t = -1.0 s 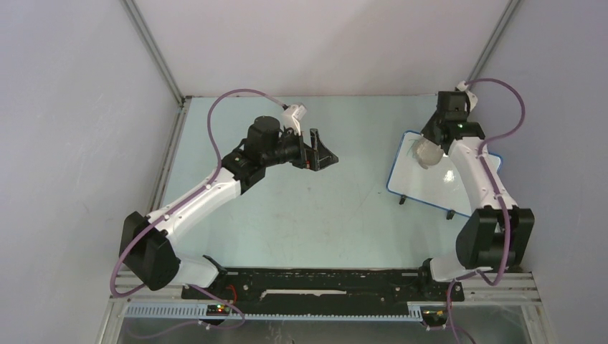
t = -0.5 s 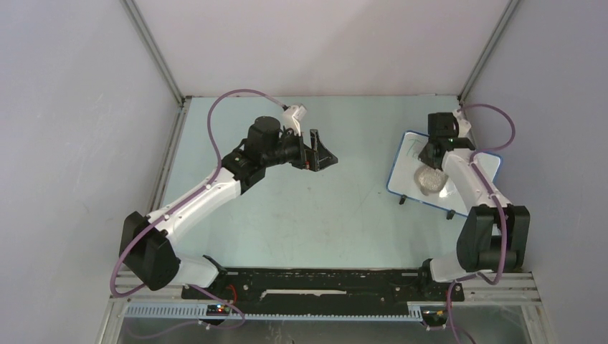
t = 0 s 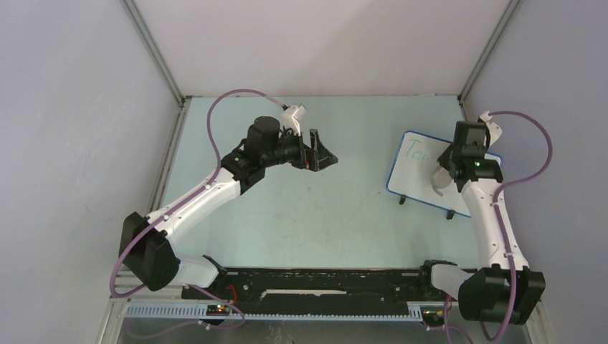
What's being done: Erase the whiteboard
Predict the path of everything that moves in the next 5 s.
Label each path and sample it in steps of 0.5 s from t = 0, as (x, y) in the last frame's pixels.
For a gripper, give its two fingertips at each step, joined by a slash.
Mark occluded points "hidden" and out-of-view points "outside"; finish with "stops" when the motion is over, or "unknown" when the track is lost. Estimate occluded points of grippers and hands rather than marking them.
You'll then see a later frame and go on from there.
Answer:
grey round wiping pad: (444, 179) (438, 187) (431, 195) (424, 159) (418, 155) (426, 187) (417, 161) (412, 155) (426, 188) (414, 150) (410, 164)
robot's right gripper: (448, 160)/(448, 160) (425, 136)/(425, 136) (431, 178)/(431, 178) (433, 146)/(433, 146) (415, 132)/(415, 132) (423, 176)/(423, 176) (426, 144)/(426, 144) (409, 136)/(409, 136) (431, 178)/(431, 178) (419, 133)/(419, 133) (408, 147)/(408, 147)

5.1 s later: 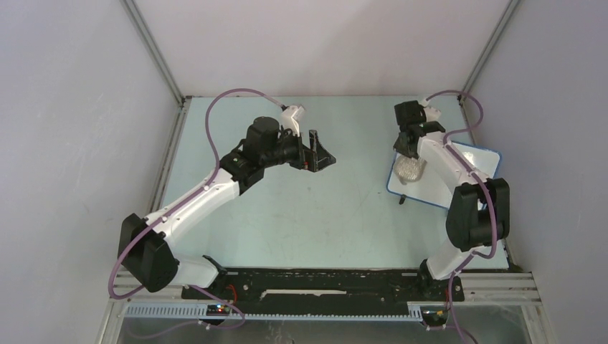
grey round wiping pad: (409, 168) (410, 169) (413, 146) (417, 177) (419, 166) (420, 168) (450, 199) (463, 185) (460, 183) (432, 198) (384, 198)
robot's left gripper: (315, 154)/(335, 159) (315, 154)/(335, 159) (315, 154)/(335, 159) (315, 154)/(335, 159) (315, 154)/(334, 159) (315, 154)/(334, 159) (318, 155)/(336, 160) (318, 154)/(336, 159) (315, 151)/(333, 155) (310, 145)/(329, 150) (283, 145)/(305, 150)
robot's right gripper: (407, 153)/(407, 153) (411, 152)/(411, 152) (412, 127)/(412, 127) (420, 171)/(420, 171) (420, 137)/(420, 137) (414, 156)/(414, 156) (454, 192)/(454, 192) (474, 163)/(474, 163) (470, 166)/(470, 166) (440, 185)/(440, 185) (372, 199)/(372, 199)

